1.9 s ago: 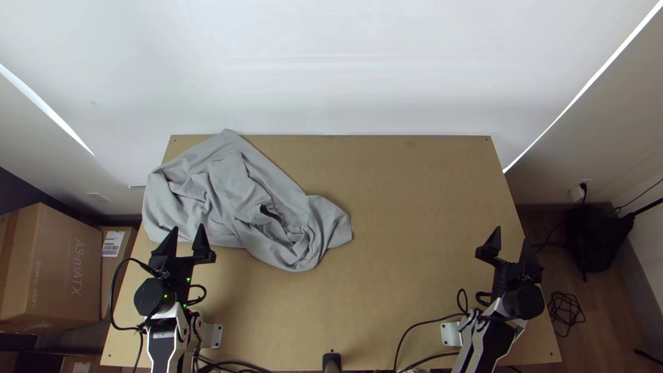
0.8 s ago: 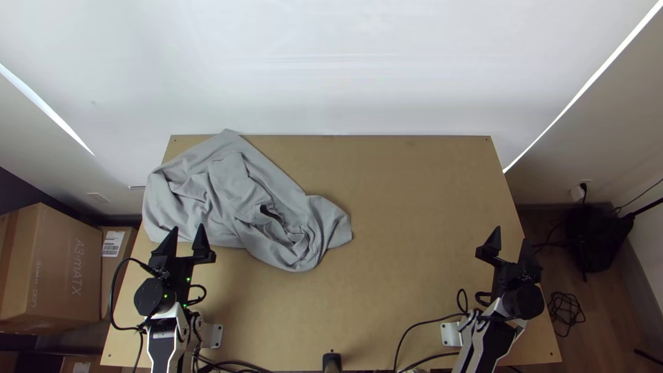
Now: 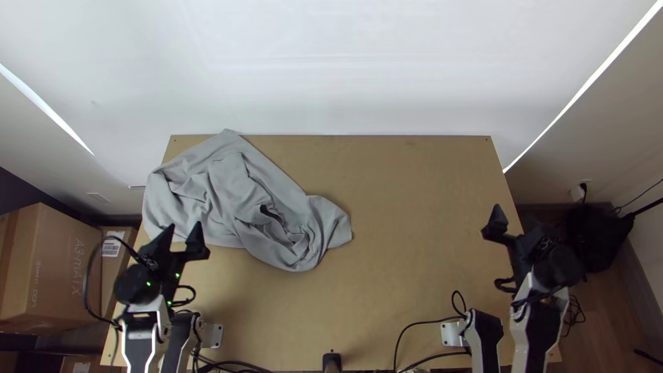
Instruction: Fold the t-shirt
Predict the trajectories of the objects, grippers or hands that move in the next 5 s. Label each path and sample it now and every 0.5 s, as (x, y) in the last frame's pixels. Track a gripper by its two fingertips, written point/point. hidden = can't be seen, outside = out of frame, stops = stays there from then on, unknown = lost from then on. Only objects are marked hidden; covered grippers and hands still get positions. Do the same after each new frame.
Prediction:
robot's left gripper: (178, 224)/(208, 222) (140, 177)/(176, 170) (124, 206)/(158, 190) (109, 219)/(144, 200) (104, 224)/(138, 204) (100, 225)/(136, 205) (98, 223)/(134, 204) (96, 221)/(132, 202) (95, 218)/(131, 199) (96, 213)/(131, 194) (97, 212)/(132, 194)
robot's right gripper: (494, 202)/(527, 211) (461, 153)/(496, 152) (357, 176)/(387, 162) (286, 206)/(310, 189) (273, 234)/(295, 216) (256, 233)/(277, 215) (255, 230)/(275, 213) (258, 227)/(278, 210) (273, 227)/(293, 211) (308, 216)/(331, 202) (282, 172)/(307, 156)

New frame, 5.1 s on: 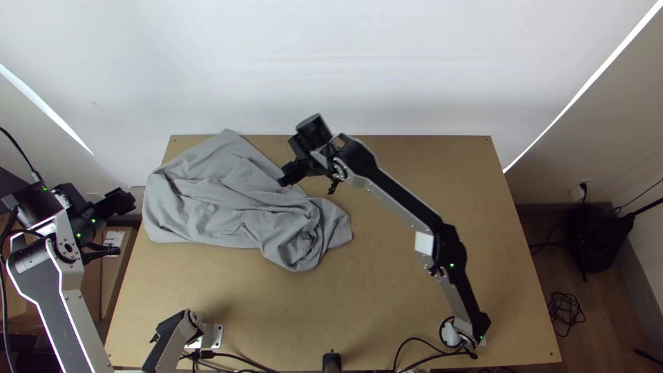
grey t-shirt: (241, 204) (241, 204) (241, 204) (242, 204) (252, 205) (261, 206) (265, 207) (267, 207) (272, 206) (294, 190) (311, 160)
robot's left gripper: (99, 211)/(135, 193) (101, 212)/(136, 194) (100, 213)/(136, 195) (102, 211)/(137, 194) (134, 198)/(165, 185) (169, 185)/(197, 177) (188, 180)/(213, 174) (197, 180)/(221, 175) (201, 185)/(225, 181) (170, 150)/(198, 142) (140, 118)/(172, 107)
robot's right gripper: (273, 177)/(297, 160) (262, 201)/(283, 184) (263, 206)/(282, 190) (281, 203)/(301, 188) (320, 198)/(343, 183) (337, 204)/(361, 188) (344, 206)/(369, 192) (345, 200)/(371, 187) (350, 196)/(376, 183) (374, 172)/(402, 165) (442, 111)/(475, 112)

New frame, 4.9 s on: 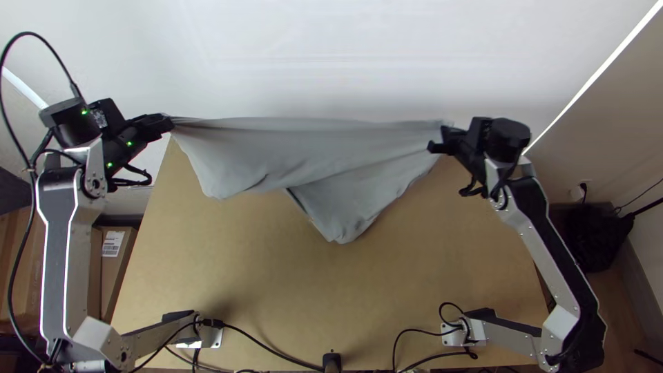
grey t-shirt: (306, 164) (334, 143) (352, 219) (347, 228) (347, 228) (347, 228) (347, 228) (347, 228) (347, 228) (345, 221) (343, 191)
robot's left gripper: (146, 122)/(178, 111) (134, 124)/(167, 113) (218, 217)/(245, 214) (236, 230)/(262, 231) (228, 228)/(254, 228) (219, 234)/(244, 234) (220, 235)/(244, 234) (224, 236)/(247, 234) (230, 239)/(253, 238) (217, 221)/(241, 218) (188, 158)/(218, 154)
robot's right gripper: (428, 123)/(460, 124) (492, 95)/(534, 96) (431, 170)/(464, 169) (415, 195)/(445, 193) (414, 196)/(444, 194) (412, 198)/(442, 195) (412, 197)/(442, 195) (412, 196)/(442, 194) (413, 196)/(443, 194) (416, 194)/(446, 192) (453, 148)/(488, 148)

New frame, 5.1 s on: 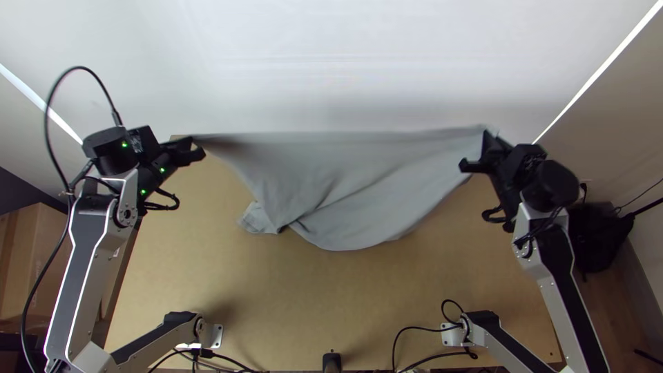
grey t-shirt: (343, 179) (344, 128) (347, 153) (336, 229) (330, 273) (331, 270) (331, 254) (330, 225) (330, 218) stops
robot's left gripper: (179, 142)/(211, 137) (125, 82)/(165, 75) outside/(34, 104) (1, 206)/(36, 205) (158, 199)/(188, 191) (203, 190)/(228, 182) (214, 163)/(237, 154) (219, 141)/(241, 132) (211, 134)/(234, 126) (173, 110)/(202, 101) (166, 156)/(198, 147)
robot's right gripper: (467, 127)/(505, 129) (506, 62)/(551, 67) (633, 113)/outside (642, 211)/outside (451, 206)/(480, 203) (402, 196)/(427, 196) (392, 161)/(416, 163) (396, 134)/(419, 138) (400, 121)/(423, 128) (434, 108)/(462, 117) (438, 191)/(466, 200)

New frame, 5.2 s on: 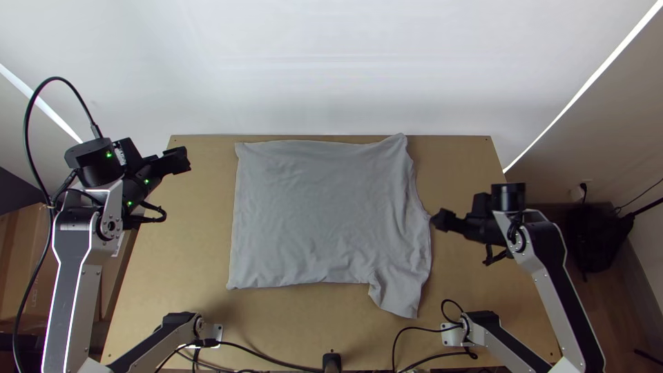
grey t-shirt: (329, 217) (329, 217) (329, 217) (329, 217) (329, 217) (329, 217) (329, 217) (331, 213) (335, 207) (329, 171) (321, 130)
robot's left gripper: (162, 158)/(195, 149) (163, 160)/(196, 150) (165, 157)/(198, 148) (168, 159)/(200, 150) (202, 233)/(232, 237) (212, 288)/(237, 300) (219, 288)/(244, 298) (227, 274)/(250, 284) (214, 245)/(239, 251) (204, 165)/(235, 169) (151, 90)/(190, 87)
robot's right gripper: (428, 217)/(454, 226) (418, 250)/(443, 259) (417, 253)/(441, 261) (415, 252)/(439, 260) (413, 254)/(437, 259) (413, 247)/(437, 249) (413, 246)/(437, 247) (416, 241)/(440, 242) (427, 233)/(452, 236) (437, 184)/(466, 183) (466, 98)/(499, 100)

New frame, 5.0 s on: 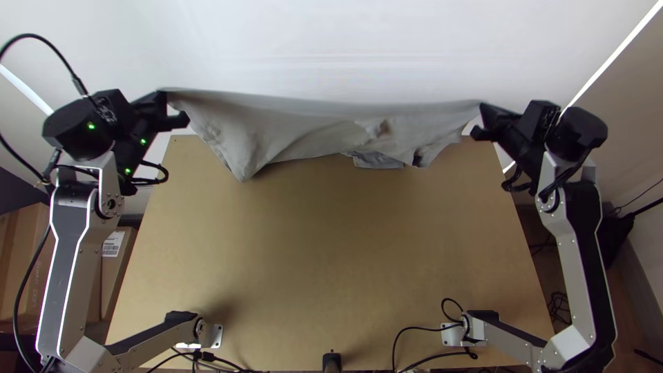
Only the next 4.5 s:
grey t-shirt: (321, 130) (321, 100) (336, 128) (340, 266) (334, 284) (334, 285) (334, 261) (332, 231) (330, 220) (330, 222)
robot's left gripper: (151, 90)/(190, 87) (84, 26)/(138, 22) outside (11, 167)/(58, 159) (186, 206)/(215, 203) (213, 201)/(238, 197) (220, 181)/(242, 176) (222, 155)/(244, 149) (222, 148)/(244, 141) (215, 160)/(238, 153)
robot's right gripper: (466, 98)/(499, 100) (521, 18)/(564, 23) outside (645, 158)/outside (449, 211)/(478, 210) (427, 204)/(452, 206) (414, 171)/(438, 175) (409, 148)/(432, 151) (407, 135)/(430, 140) (414, 139)/(438, 143)

